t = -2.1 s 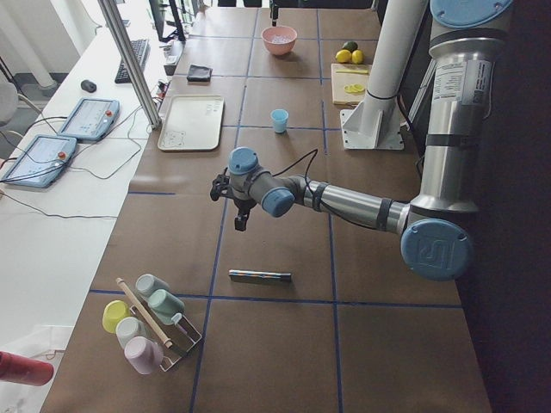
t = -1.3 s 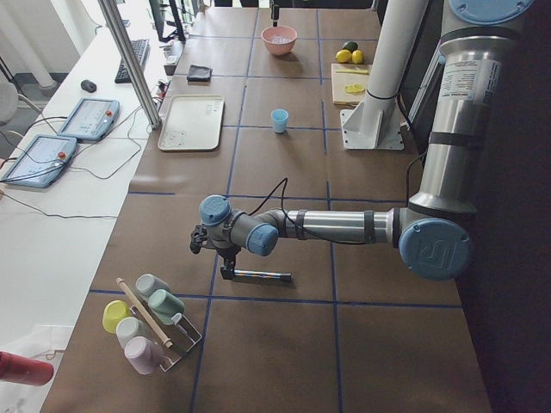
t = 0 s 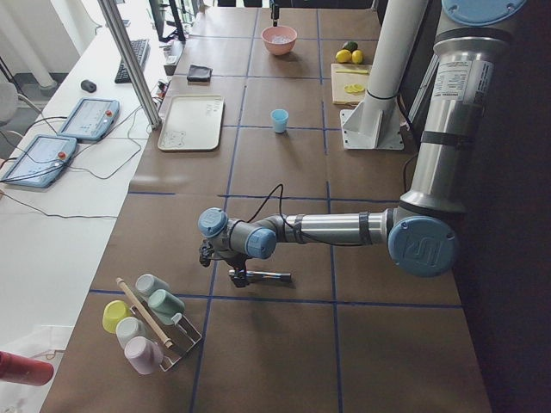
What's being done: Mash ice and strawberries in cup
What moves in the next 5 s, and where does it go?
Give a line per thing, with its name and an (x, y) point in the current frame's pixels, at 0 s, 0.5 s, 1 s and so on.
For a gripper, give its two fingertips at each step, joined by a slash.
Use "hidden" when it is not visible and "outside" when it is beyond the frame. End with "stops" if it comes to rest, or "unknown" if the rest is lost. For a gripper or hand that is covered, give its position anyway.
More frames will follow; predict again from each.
metal muddler with black tip: (260, 275) (259, 269) (257, 264) (256, 258) (262, 195) (268, 132) (270, 87) (272, 83) (274, 81) (277, 90) (279, 95)
robot's left gripper: (248, 284)/(251, 260) (251, 284)/(254, 261) (254, 284)/(255, 265) (250, 263)/(251, 256) (242, 203)/(245, 197) (262, 130)/(266, 124) (263, 81)/(268, 78) (267, 69)/(272, 66) (269, 77)/(274, 74) (273, 85)/(278, 82) (274, 93)/(279, 90)

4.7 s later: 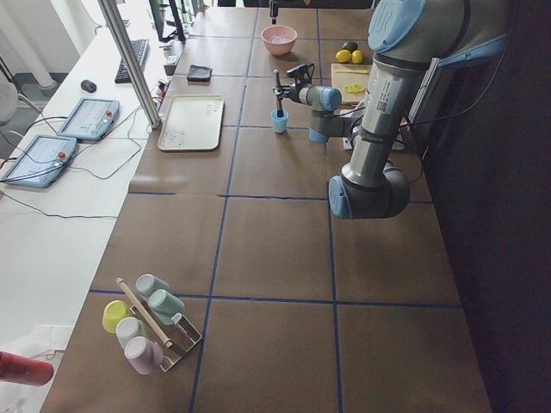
metal muddler with black tip: (278, 94) (280, 96) (280, 94) (278, 80) (261, 106) (243, 132) (246, 174) (256, 222) (264, 261) (266, 267) (266, 269)
robot's left gripper: (274, 90)/(279, 87) (275, 93)/(280, 91) (276, 90)/(281, 87) (276, 67)/(281, 64) (259, 76)/(264, 72) (237, 117)/(242, 114) (230, 182)/(234, 177) (245, 235)/(247, 229) (258, 269)/(260, 262) (261, 273)/(262, 267) (260, 274)/(261, 268)

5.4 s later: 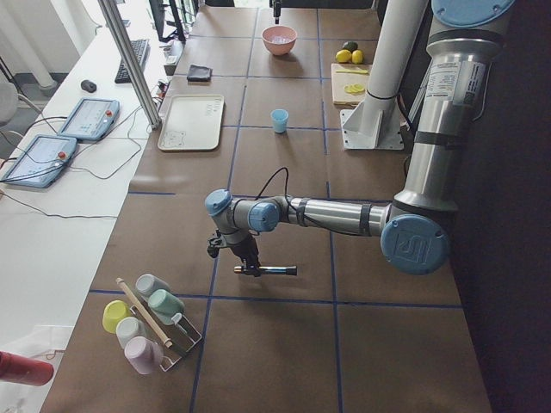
robot's left gripper: (259, 276)/(260, 269) (259, 277)/(260, 269) (251, 274)/(255, 253) (249, 256)/(253, 232) (248, 258)/(255, 230) (265, 276)/(272, 245) (265, 297)/(268, 266) (262, 284)/(262, 254) (256, 276)/(257, 247) (258, 277)/(262, 247) (265, 275)/(268, 245)
robot's right gripper: (278, 26)/(276, 19) (278, 25)/(276, 19) (278, 25)/(276, 18) (279, 20)/(278, 13) (284, 14)/(282, 7) (290, 8)/(288, 1) (293, 7)/(291, 1) stops

